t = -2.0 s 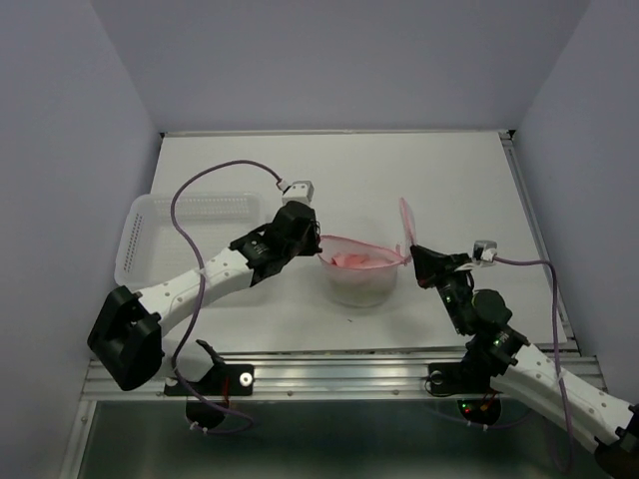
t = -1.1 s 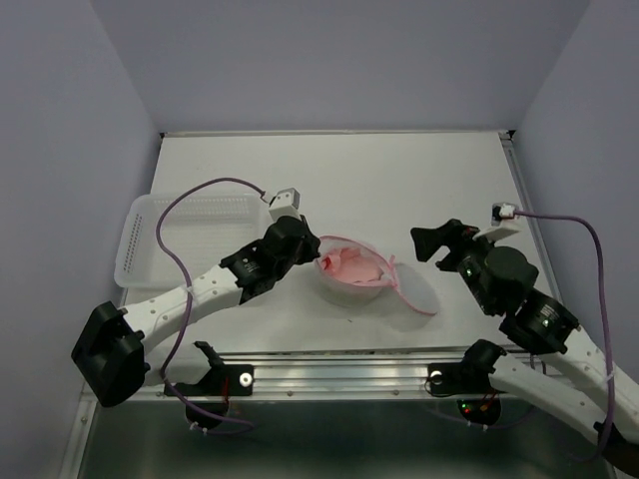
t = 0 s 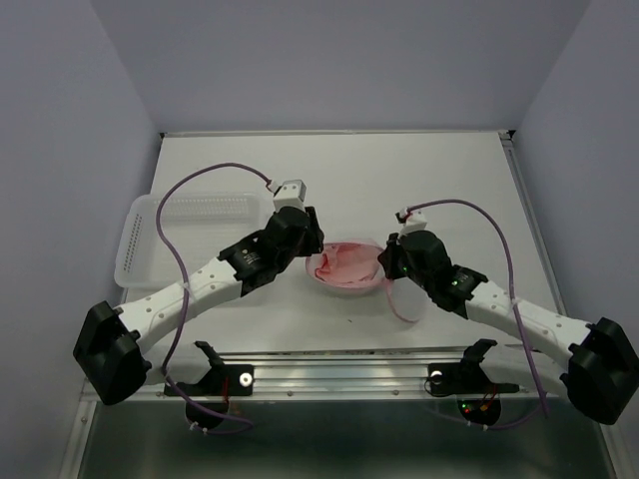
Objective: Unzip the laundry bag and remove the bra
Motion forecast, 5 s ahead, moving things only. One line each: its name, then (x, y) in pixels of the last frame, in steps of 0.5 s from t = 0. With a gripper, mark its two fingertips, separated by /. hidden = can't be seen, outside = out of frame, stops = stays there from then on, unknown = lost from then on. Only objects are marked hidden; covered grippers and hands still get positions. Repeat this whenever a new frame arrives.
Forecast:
pink bra: (346, 264) (346, 268) (347, 271) (347, 271) (342, 270) (305, 225) (212, 215) (171, 245) (175, 251) stops
robot's left gripper: (308, 235)/(324, 234) (344, 245)/(363, 247) (351, 259)/(370, 262) (356, 268)/(367, 270) (353, 259)/(353, 259) (301, 209)/(301, 209) (203, 180)/(203, 180) (162, 220)/(162, 220) (172, 225)/(199, 213) (307, 217)/(336, 223) (348, 262)/(368, 266)

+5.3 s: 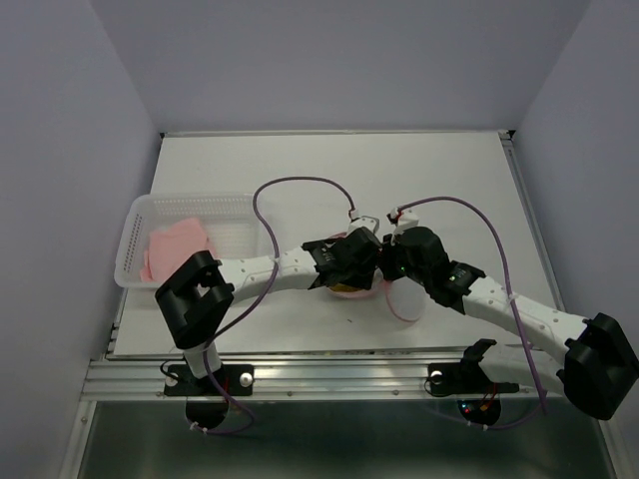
mustard yellow bra: (347, 273) (350, 280) (351, 283) (350, 273) (322, 235) (254, 210) (229, 243) (229, 249) stops
robot's left gripper: (352, 275)/(370, 281) (350, 280)/(377, 288) (359, 290)/(361, 290) (356, 280)/(356, 280) (335, 240)/(335, 240) (239, 206)/(239, 206) (237, 230)/(237, 230) (234, 216)/(265, 207) (299, 234)/(328, 235) (317, 243)/(345, 246) (315, 246)/(345, 248)
robot's right gripper: (376, 258)/(376, 258) (378, 260)/(378, 260) (378, 260)/(378, 260) (379, 261)/(379, 261) (378, 265)/(378, 265) (377, 265)/(377, 265) (377, 266)/(377, 266) (377, 266)/(377, 266) (368, 255)/(398, 250) (416, 265)/(448, 276) (415, 289)/(439, 304)

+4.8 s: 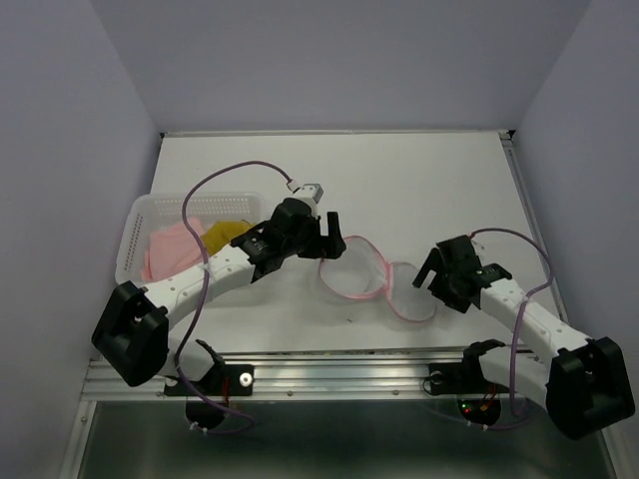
white mesh laundry bag with pink trim: (370, 277) (366, 275) (370, 265) (377, 254) (377, 249) (369, 250) (353, 258) (345, 261) (337, 263) (334, 256) (334, 253)
robot's left gripper: (315, 244)/(345, 247) (313, 246)/(343, 249) (308, 254)/(338, 256) (307, 248)/(335, 248) (314, 255)/(317, 254) (321, 263)/(321, 263) (327, 267)/(327, 267) (317, 269)/(327, 267) (299, 267)/(321, 260) (289, 240)/(313, 234) (249, 201)/(281, 191)
robot's right gripper: (416, 285)/(445, 301) (418, 289)/(423, 293) (434, 264)/(434, 264) (449, 235)/(449, 235) (448, 227)/(448, 227) (414, 213)/(414, 213) (336, 243)/(336, 243) (322, 269)/(322, 269) (315, 273)/(315, 273) (305, 272)/(319, 268) (312, 241)/(340, 230)

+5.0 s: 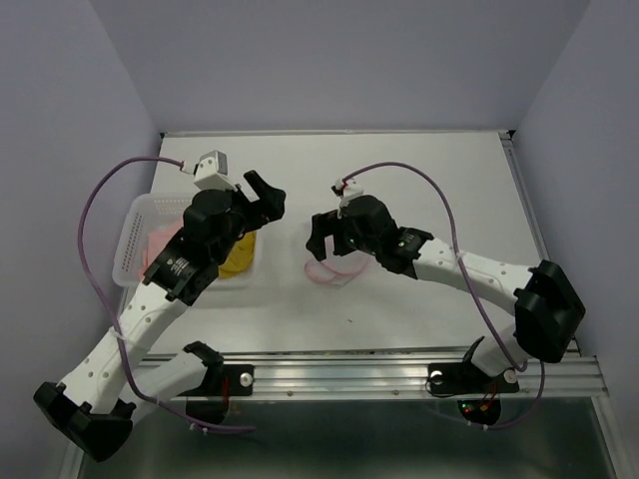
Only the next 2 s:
robot's left gripper: (251, 202)/(283, 192) (189, 231)/(225, 219) (124, 275)/(160, 260) (112, 300)/(147, 285) (116, 302)/(149, 286)
robot's right gripper: (308, 243)/(336, 232) (406, 201)/(446, 201) (489, 214)/(531, 221) (496, 223)/(538, 229) (489, 222)/(532, 227)

